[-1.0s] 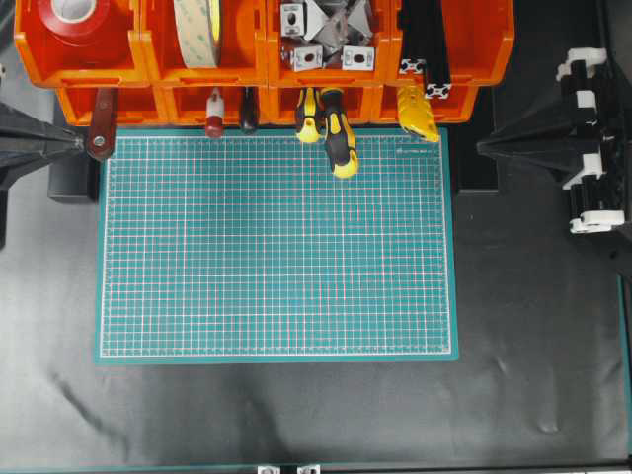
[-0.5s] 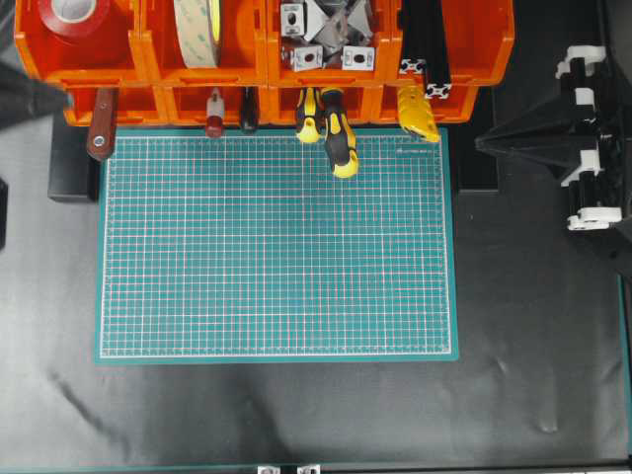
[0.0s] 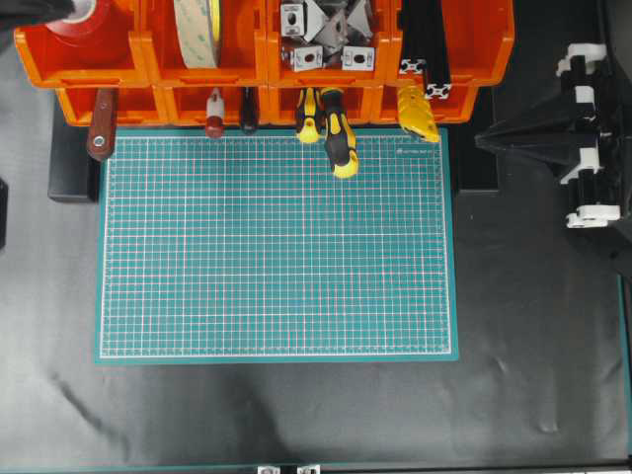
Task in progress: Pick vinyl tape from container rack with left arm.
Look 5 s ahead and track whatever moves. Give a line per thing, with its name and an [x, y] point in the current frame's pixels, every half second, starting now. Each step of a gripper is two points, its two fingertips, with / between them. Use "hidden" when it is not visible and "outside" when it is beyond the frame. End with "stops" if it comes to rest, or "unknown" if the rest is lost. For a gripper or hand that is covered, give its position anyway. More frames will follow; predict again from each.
red vinyl tape roll: [74, 10] [74, 10] [74, 10] [75, 10] [80, 14] [105, 42] [174, 154] hidden hidden [245, 274] [245, 274]
robot's left gripper: [74, 5]/[76, 14] outside/[87, 76] [84, 8]/[88, 90] [85, 10]/[89, 88] [85, 26]/[85, 52] [103, 17]/[100, 48] [181, 198]/[175, 226] [230, 256]/[226, 277] [242, 266]/[239, 286] [256, 245]/[245, 311] [239, 231]/[230, 302]
robot's right gripper: [483, 143]/[483, 131] [487, 137]/[486, 125] [487, 136]/[487, 124] [487, 137]/[487, 125] [486, 142]/[486, 130] [487, 142]/[486, 130] [489, 142]/[488, 130] [500, 138]/[499, 126] stops

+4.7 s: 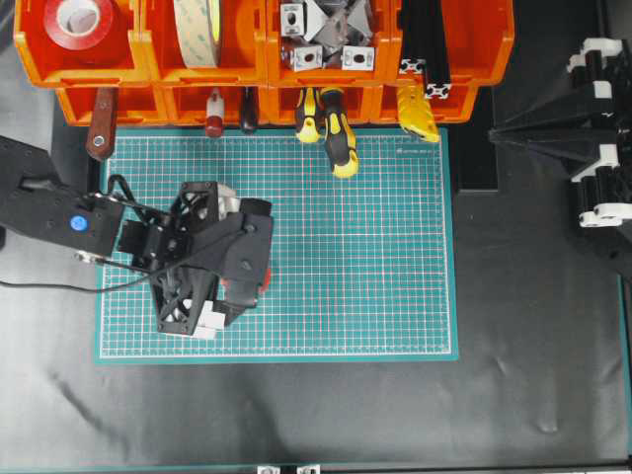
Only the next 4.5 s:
robot's left gripper: [256, 243]/[246, 310] [208, 218]/[195, 295] [89, 179]/[60, 269] [1, 155]/outside [2, 144]/outside [17, 133]/outside [37, 145]/[18, 220] stops
robot's right gripper: [502, 137]/[501, 125] [498, 141]/[497, 129] [507, 143]/[506, 132] [510, 144]/[509, 132] [518, 140]/[516, 128] [523, 139]/[521, 127] [524, 140]/[523, 128] stops

